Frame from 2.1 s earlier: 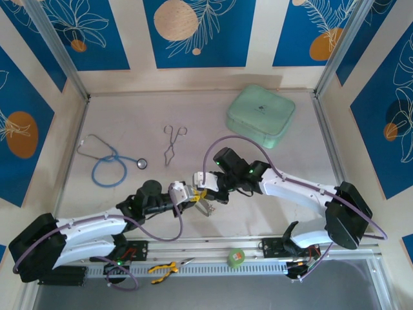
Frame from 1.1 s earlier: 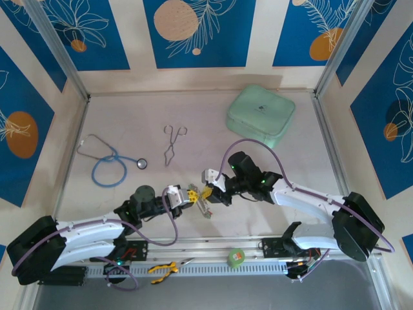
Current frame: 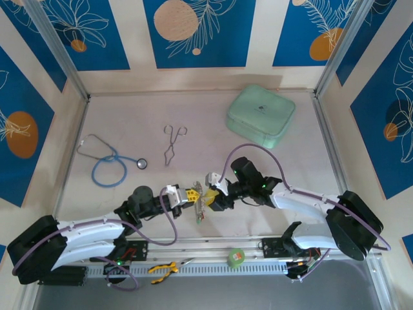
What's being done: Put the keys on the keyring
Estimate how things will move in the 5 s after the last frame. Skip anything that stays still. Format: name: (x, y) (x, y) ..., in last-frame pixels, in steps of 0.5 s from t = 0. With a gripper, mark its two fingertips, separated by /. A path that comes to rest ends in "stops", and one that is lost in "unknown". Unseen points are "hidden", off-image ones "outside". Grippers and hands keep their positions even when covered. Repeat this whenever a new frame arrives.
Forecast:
large metal keyring with tagged keys: (199, 202) (200, 201) (200, 201) (199, 199) (193, 192) (172, 183) (196, 188) (199, 186) stops
key with yellow tag: (207, 203) (205, 198) (205, 194) (202, 193) (194, 187) hidden hidden (219, 187) stops
robot's left gripper: (199, 195)/(199, 195) (199, 195)/(199, 195) (197, 194)/(197, 195) (196, 191)/(199, 200) (159, 164)/(179, 180) (132, 161)/(158, 165) (134, 159)/(160, 162) (117, 154)/(144, 155) (114, 156)/(139, 158) (122, 156)/(144, 158) (120, 147)/(143, 147)
robot's right gripper: (206, 204)/(206, 196) (201, 201)/(201, 198) (205, 191)/(205, 191) (204, 190)/(204, 189) (194, 182)/(194, 182) (182, 177)/(182, 177) (216, 184)/(216, 184) (239, 169)/(248, 160) (263, 150)/(275, 148) (260, 147)/(272, 145) (261, 146)/(274, 144)

